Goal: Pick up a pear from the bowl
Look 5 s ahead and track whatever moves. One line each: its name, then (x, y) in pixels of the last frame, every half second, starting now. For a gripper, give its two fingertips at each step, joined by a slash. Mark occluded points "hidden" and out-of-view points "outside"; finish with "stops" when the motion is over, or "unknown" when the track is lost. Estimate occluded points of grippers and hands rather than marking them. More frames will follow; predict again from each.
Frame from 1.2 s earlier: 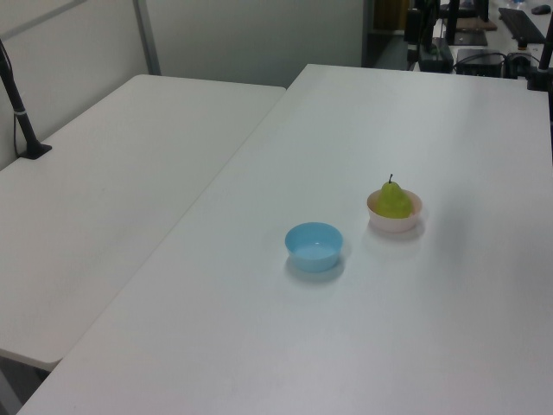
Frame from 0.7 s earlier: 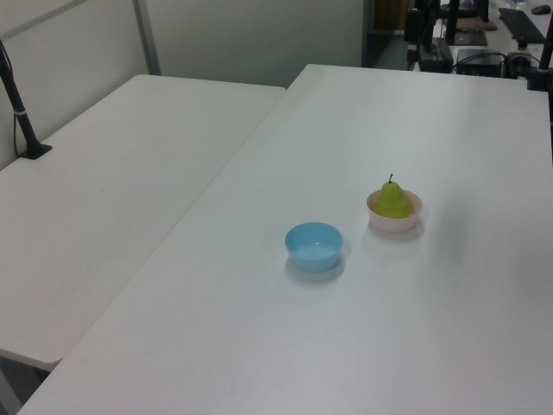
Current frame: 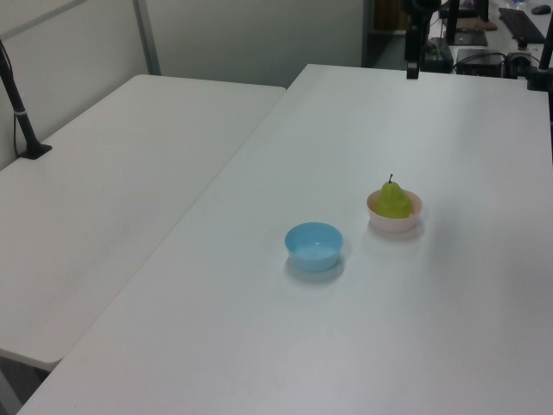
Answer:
green pear: (393, 202) (393, 202) (393, 202) (393, 202) (393, 203) (392, 202) (390, 192) (391, 166) (401, 138) (411, 141) (416, 143)
gripper: (418, 64)/(412, 81) (410, 116)/(410, 137) (403, 157)/(404, 179) (397, 180)/(399, 202) (393, 194)/(395, 214) (391, 199)/(392, 214) (387, 186)/(388, 200) (390, 160)/(390, 174) (401, 131)/(398, 143) (412, 136)/(407, 146) (420, 134)/(415, 145)

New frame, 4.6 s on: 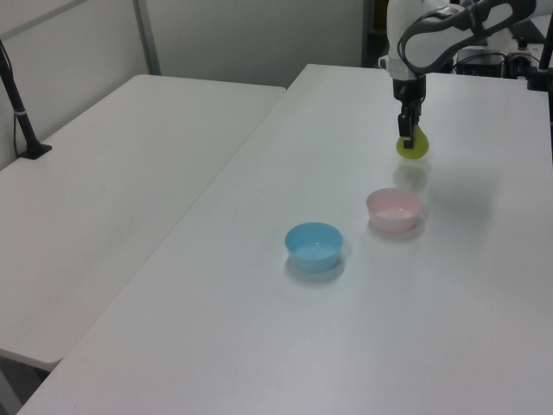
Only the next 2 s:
gripper: (414, 137)/(409, 148) (420, 133)/(414, 145) (412, 117)/(405, 134) (399, 100)/(388, 117) (419, 67)/(409, 84)

